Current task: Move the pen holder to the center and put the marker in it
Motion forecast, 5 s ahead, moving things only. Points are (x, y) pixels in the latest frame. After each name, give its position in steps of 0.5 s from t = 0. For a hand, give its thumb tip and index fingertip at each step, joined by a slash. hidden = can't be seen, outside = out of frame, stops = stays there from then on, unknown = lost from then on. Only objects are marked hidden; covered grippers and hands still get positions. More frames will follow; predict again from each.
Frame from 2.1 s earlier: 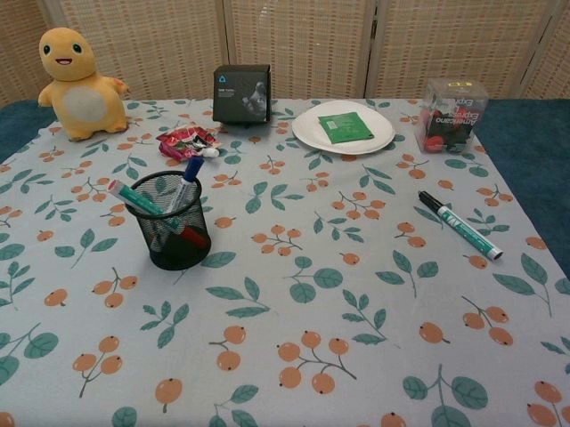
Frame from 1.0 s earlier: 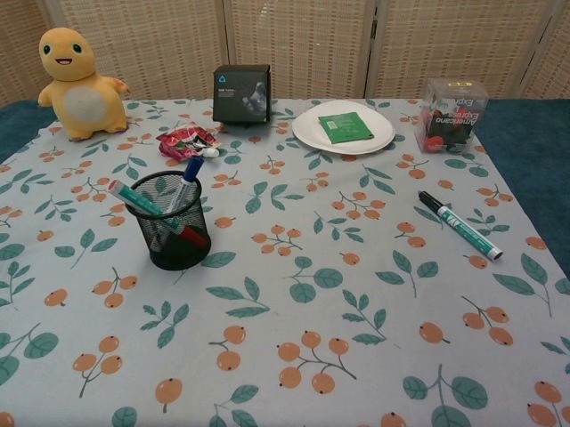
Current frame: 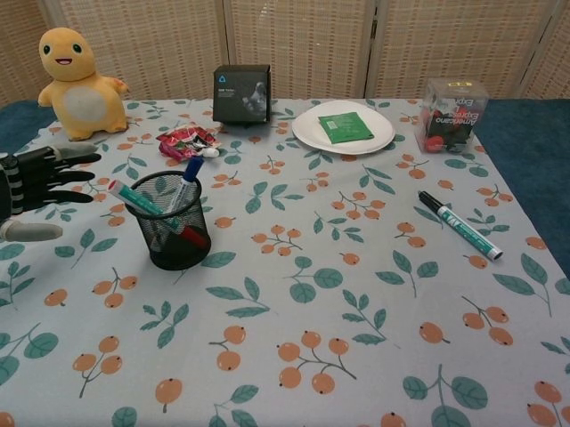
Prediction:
black mesh pen holder: (172, 221) (172, 221) (172, 221) (172, 221) (173, 221) (170, 217) (186, 204) (239, 200) (279, 202) (293, 209) (298, 216)
left robot hand: (61, 231)/(95, 149) (100, 235)/(128, 158) (139, 239)/(165, 166) (167, 237)/(188, 167) (186, 236)/(200, 170) (187, 223)/(198, 165) (205, 210)/(211, 156) (261, 209)/(259, 154) (305, 212)/(299, 157) (321, 219)/(316, 162) (324, 231)/(325, 163)

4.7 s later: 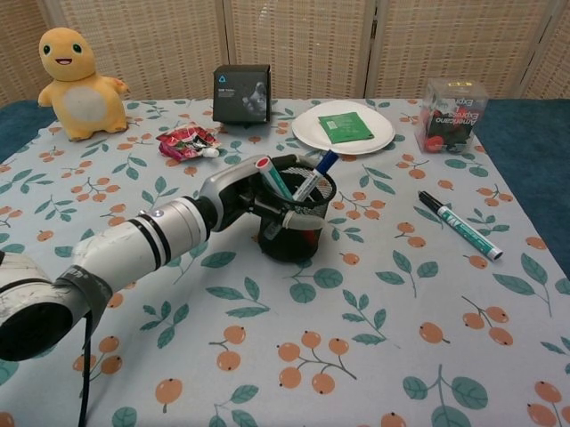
left robot hand: (323, 223)/(319, 164) (325, 237)/(329, 162) (290, 207)/(299, 128) (175, 189)/(197, 94) outside outside outside outside outside outside outside
right robot hand: outside outside outside outside outside outside (565, 229)/(525, 185) (545, 230)/(499, 188) (539, 233)/(493, 201) (523, 234)/(475, 217) (509, 242)/(470, 233)

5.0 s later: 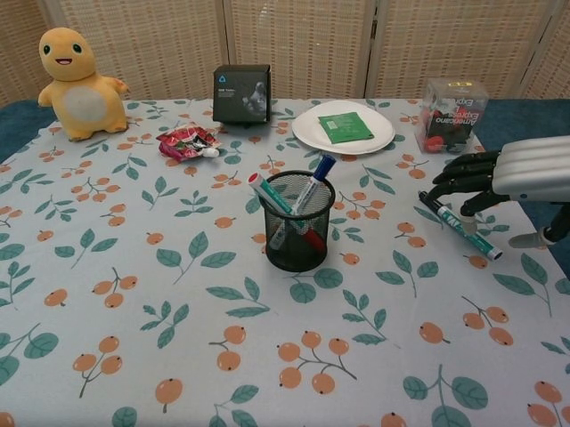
green marker with black cap: (460, 225) (460, 225) (458, 225) (462, 222) (477, 221) (484, 219) (474, 185) (424, 137) (362, 61) (313, 103) (307, 178)
right robot hand: (509, 242)/(470, 233) (510, 242)/(479, 235) (500, 245)/(470, 240) (496, 244)/(468, 240) (509, 246)/(480, 243) (504, 246)/(482, 245) (488, 200)/(468, 200) (443, 137)/(421, 133) (383, 28)/(357, 27) (324, 61)/(301, 66) (339, 138)/(300, 87)

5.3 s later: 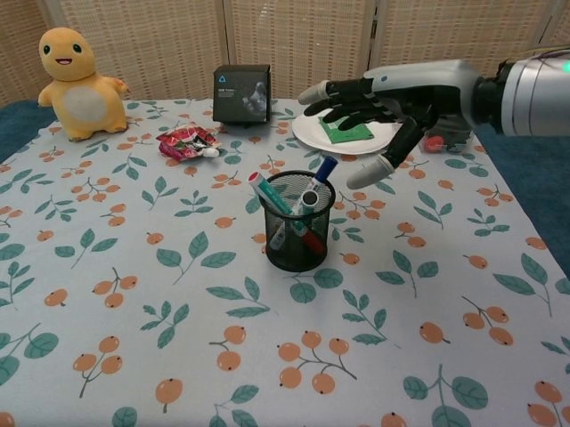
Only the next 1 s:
right robot hand: (348, 184)/(299, 100) (471, 133)/(419, 35) outside

